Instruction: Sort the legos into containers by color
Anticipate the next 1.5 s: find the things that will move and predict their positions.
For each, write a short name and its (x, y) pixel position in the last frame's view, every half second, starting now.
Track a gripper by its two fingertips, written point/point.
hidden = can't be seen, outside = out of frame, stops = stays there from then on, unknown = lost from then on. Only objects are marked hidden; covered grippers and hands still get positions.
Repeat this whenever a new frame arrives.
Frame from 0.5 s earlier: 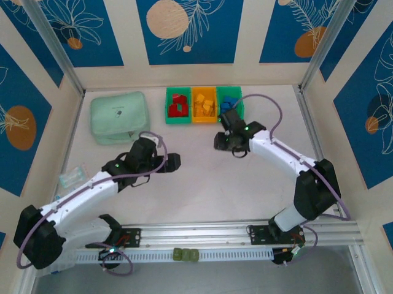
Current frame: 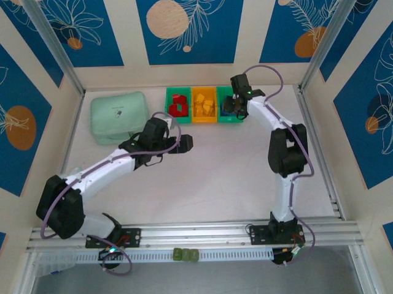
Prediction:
robot's left gripper: (170, 143)/(189, 141) (168, 138)/(187, 135) (119, 132)/(140, 125) (106, 154)/(127, 150)
robot's right gripper: (229, 108)/(238, 110) (224, 96)/(242, 98) (247, 119)/(268, 122) (253, 140)/(273, 142)

